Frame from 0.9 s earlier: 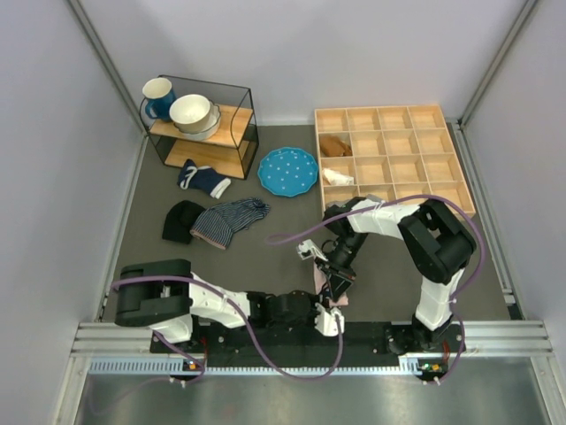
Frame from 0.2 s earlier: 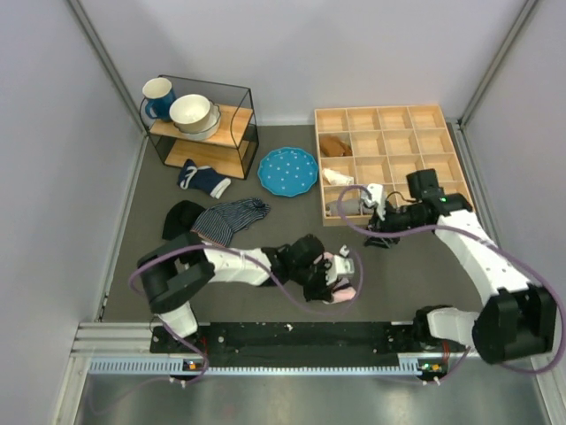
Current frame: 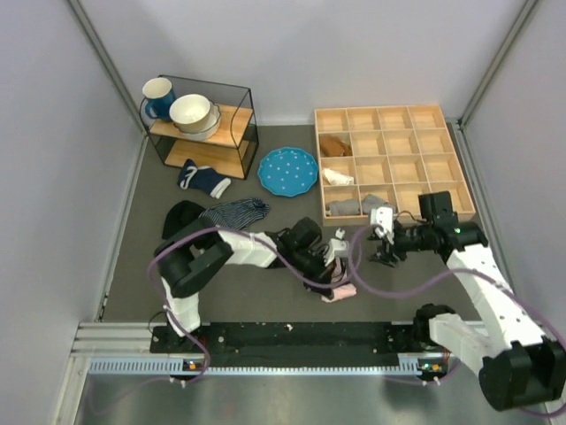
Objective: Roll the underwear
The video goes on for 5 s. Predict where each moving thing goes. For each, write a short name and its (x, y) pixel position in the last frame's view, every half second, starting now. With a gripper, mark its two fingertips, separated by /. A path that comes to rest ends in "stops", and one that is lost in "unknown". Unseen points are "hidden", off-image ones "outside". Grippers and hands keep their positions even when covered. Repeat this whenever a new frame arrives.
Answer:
pink underwear: (338, 279) (332, 277) (332, 276) (335, 272) (339, 270) (344, 272) (347, 271) (347, 270) (345, 269) (345, 267) hidden
robot's left gripper: (332, 296)/(332, 296) (325, 289)/(325, 289) (325, 288)/(325, 288) (319, 270)/(323, 273) (304, 274)/(307, 287) (338, 276)/(335, 292) (337, 280)/(336, 286) (336, 279)/(336, 279) (337, 276)/(337, 276) (339, 275)/(339, 275) (321, 253)/(324, 256)
robot's right gripper: (367, 258)/(368, 240) (350, 300)/(340, 281) (348, 299)/(336, 281) (345, 285)/(343, 281) (352, 284)/(351, 282) (355, 286)/(354, 284) (355, 288)/(355, 285) (371, 256)/(373, 239) (363, 289)/(356, 264) (355, 287)/(347, 270) (356, 273)/(354, 263)

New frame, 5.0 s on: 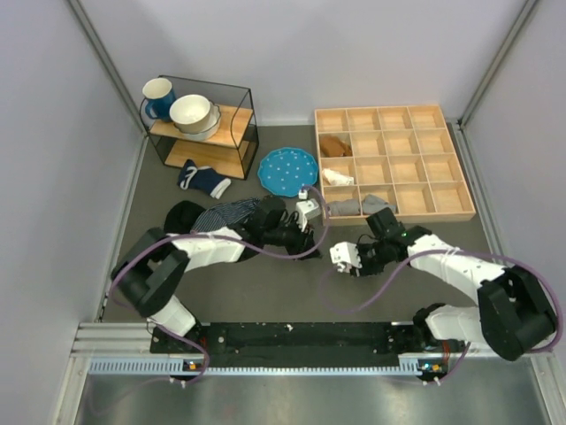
pink underwear: hidden (352, 261) (355, 270) (356, 272) (356, 273) (356, 273) (356, 273) (366, 246) (410, 184) (412, 201) (413, 203)
robot's left gripper: (320, 251)/(322, 255) (320, 262)/(323, 269) (337, 270)/(338, 282) (351, 264)/(351, 273) (352, 268)/(352, 272) (352, 269)/(352, 272) (346, 263)/(347, 271) (307, 250)/(312, 262) (270, 255)/(275, 271) (267, 257)/(272, 272) (265, 254)/(271, 272)
robot's right gripper: (357, 273)/(354, 263) (355, 267)/(354, 261) (356, 275)/(355, 271) (356, 276)/(356, 272) (357, 272)/(357, 260) (357, 276)/(359, 264) (357, 271)/(357, 270) (369, 248)/(369, 247) (416, 183)/(417, 181) (414, 206)/(415, 203) (418, 190)/(432, 167)

